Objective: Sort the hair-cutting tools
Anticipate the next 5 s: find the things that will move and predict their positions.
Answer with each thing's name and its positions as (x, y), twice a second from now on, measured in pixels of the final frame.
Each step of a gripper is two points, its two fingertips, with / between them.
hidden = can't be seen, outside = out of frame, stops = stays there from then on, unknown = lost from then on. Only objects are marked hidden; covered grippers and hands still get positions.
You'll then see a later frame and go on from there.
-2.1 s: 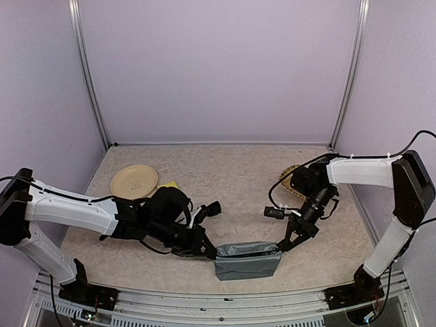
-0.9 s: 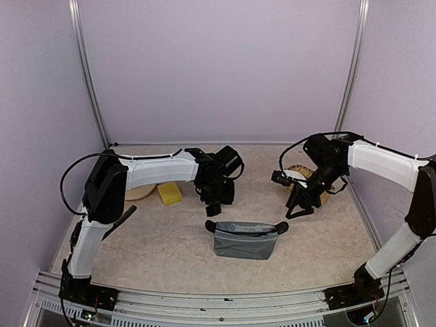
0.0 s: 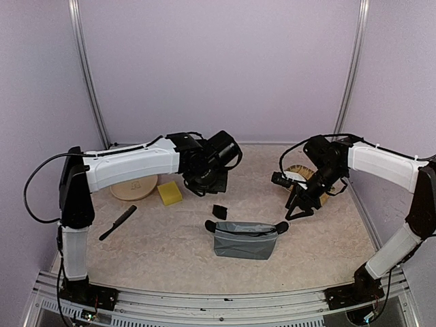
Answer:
black clipper guard: (219, 212) (221, 214) (221, 214) (212, 216) (198, 217) (200, 204) (232, 194) (255, 211) hidden hidden hidden
robot's left gripper: (213, 188)/(214, 188) (218, 179)/(231, 179) (220, 204)/(232, 204) (215, 214)/(224, 216) (184, 221)/(190, 223) (202, 201)/(203, 201) (239, 180)/(239, 181) (259, 210)/(260, 211) (265, 226)/(265, 227) (263, 234)/(263, 234) (257, 231)/(259, 236)
robot's right gripper: (287, 218)/(288, 207) (286, 217)/(287, 205) (283, 207)/(286, 193) (282, 210)/(285, 197) (281, 214)/(284, 197) (281, 214)/(285, 197) (285, 222)/(288, 208) (283, 230)/(283, 227) (280, 226)/(280, 225) stops

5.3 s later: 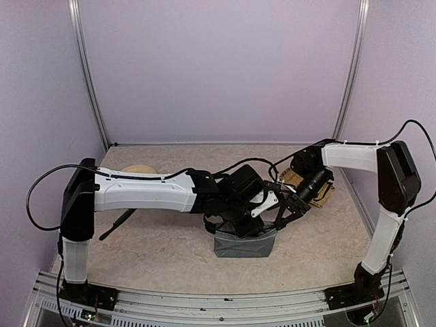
black handled comb: (119, 222) (119, 222) (119, 222) (121, 222) (138, 226) (169, 239) (177, 235) (179, 234) (179, 234) (178, 238) (174, 247)
robot's left gripper: (256, 221)/(261, 231) (175, 176)/(192, 181) (112, 213)/(131, 209) (106, 221)/(124, 216) (135, 231)/(151, 227) (176, 247)/(191, 243) (191, 244)/(203, 242) (164, 213)/(181, 211) (175, 214)/(176, 214) (190, 231)/(191, 231) (183, 255)/(187, 255)
robot's right gripper: (278, 225)/(278, 224) (284, 200)/(287, 191) (288, 193)/(293, 179) (289, 199)/(294, 185) (289, 199)/(294, 185) (285, 198)/(289, 186) (285, 202)/(289, 190) (277, 188)/(282, 171) (264, 170)/(273, 156) (257, 176)/(263, 161) (243, 201)/(246, 180)

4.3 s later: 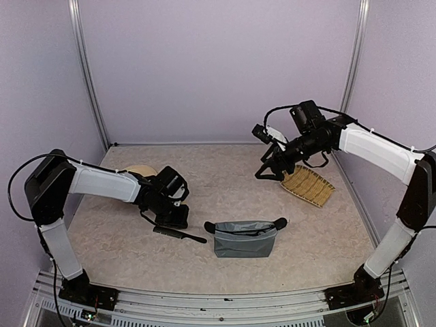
black handled comb: (179, 234) (175, 243) (172, 249) (172, 249) (172, 249) (173, 251) (174, 252) hidden hidden hidden hidden
robot's left gripper: (186, 226)/(186, 226) (186, 250)/(187, 250) (174, 219)/(184, 218) (173, 227)/(175, 227) (161, 247)/(164, 247) (161, 224)/(172, 222) (159, 236)/(167, 236) (148, 248)/(158, 246) (129, 224)/(138, 218) (129, 227)/(139, 221) (131, 227)/(141, 221)
robot's right gripper: (257, 175)/(263, 160) (249, 192)/(253, 173) (232, 223)/(230, 200) (223, 252)/(217, 228) (201, 259)/(195, 236) (198, 264)/(192, 242) (197, 266)/(193, 244) (195, 274)/(194, 254) (178, 269)/(183, 251) (169, 268)/(176, 250) (172, 268)/(174, 253)

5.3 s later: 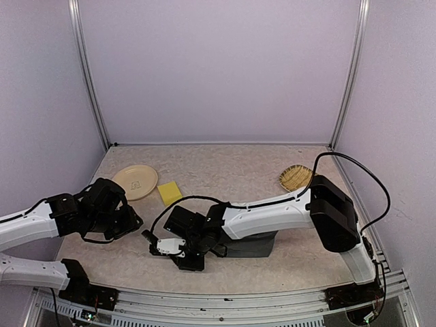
gray zippered pouch: (245, 238) (245, 238) (245, 238) (245, 238) (255, 238) stops
black handled comb: (166, 249) (165, 248) (164, 247) (175, 268) (193, 282) (193, 282) (193, 283) (193, 283) (192, 282) (187, 277) (185, 276)
robot's left gripper: (131, 227)/(142, 222) (131, 226)/(142, 221) (132, 226)/(143, 221) (134, 226)/(145, 220) (138, 228)/(149, 223) (142, 228)/(153, 224) (142, 228)/(153, 224) (142, 227)/(154, 222) (144, 224)/(156, 220) (165, 251)/(173, 247) (183, 270)/(189, 268)
robot's right gripper: (183, 269)/(184, 260) (192, 271)/(192, 253) (173, 265)/(176, 249) (194, 266)/(195, 264) (221, 283)/(220, 273) (225, 280)/(224, 271) (225, 280)/(224, 275) (224, 279)/(223, 275) (222, 276)/(221, 272) (218, 270)/(217, 267) (215, 268)/(215, 264)

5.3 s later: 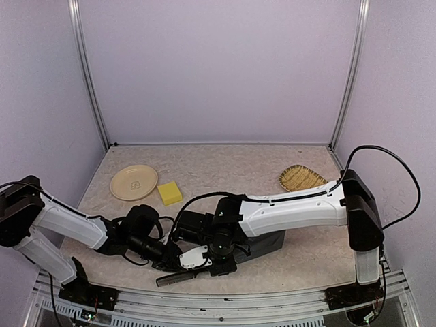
black handled comb: (185, 276) (186, 276) (186, 274) (189, 263) (205, 199) (257, 185) (271, 198) (272, 203) (272, 209) (269, 217) (265, 225)
robot's left gripper: (192, 270)/(193, 269) (193, 271)/(195, 270) (195, 272)/(196, 271) (196, 266)/(197, 266) (206, 180)/(206, 180) (264, 180)/(265, 180) (276, 190)/(276, 191) (278, 197)/(278, 198) (276, 205)/(277, 205) (269, 218)/(270, 218) (263, 231)/(264, 232)
robot's right gripper: (216, 268)/(215, 264) (217, 267)/(216, 263) (217, 265)/(216, 261) (216, 262)/(213, 250) (255, 171)/(260, 156) (294, 195)/(299, 187) (291, 210)/(293, 206) (289, 213)/(289, 213) stops

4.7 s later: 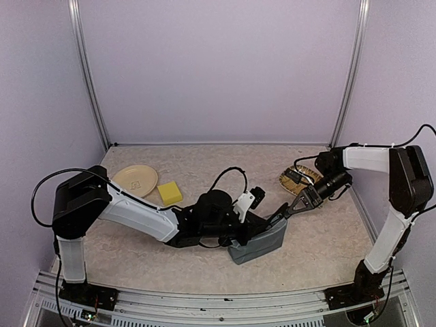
robot's left gripper: (266, 224)/(267, 225) (261, 231)/(262, 232) (261, 227)/(267, 231) (269, 220)/(274, 224) (271, 223)/(272, 224) (268, 227)/(269, 227) (269, 230)/(271, 231) (265, 235)/(270, 239) (270, 218)/(275, 222) (275, 214)/(276, 215) (273, 216)/(277, 219)

